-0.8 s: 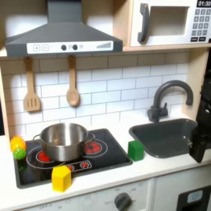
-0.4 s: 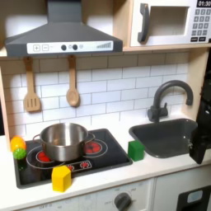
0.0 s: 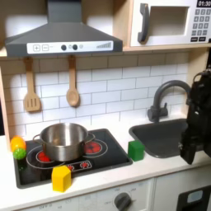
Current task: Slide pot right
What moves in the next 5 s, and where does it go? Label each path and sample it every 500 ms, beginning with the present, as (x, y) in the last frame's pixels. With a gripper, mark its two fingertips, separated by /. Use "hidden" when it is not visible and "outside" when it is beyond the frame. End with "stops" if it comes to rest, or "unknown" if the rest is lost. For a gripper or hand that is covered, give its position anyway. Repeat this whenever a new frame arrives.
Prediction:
gripper: (187, 159)/(206, 153) (173, 154)/(191, 148) (156, 149)/(175, 143) (139, 146)/(157, 140) (126, 144)/(144, 138) (113, 139)/(132, 134) (100, 137)/(118, 132) (88, 135)/(106, 130) (79, 132)/(96, 127) (69, 129)/(87, 124) (63, 125)/(80, 121)

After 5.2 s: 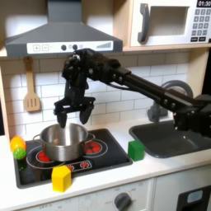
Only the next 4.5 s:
stainless steel pot: (64, 142) (64, 142) (64, 142) (64, 142) (64, 142) (67, 141) (76, 140) (84, 139) (92, 137) (101, 136)
gripper: (62, 124)/(79, 120) (59, 129)/(76, 125) (57, 131)/(73, 128) (56, 136)/(72, 133) (57, 141)/(74, 138) (64, 144)/(80, 141) (73, 142)/(89, 140) (79, 139)/(95, 137) (89, 135)/(105, 133) (100, 134)/(115, 133)

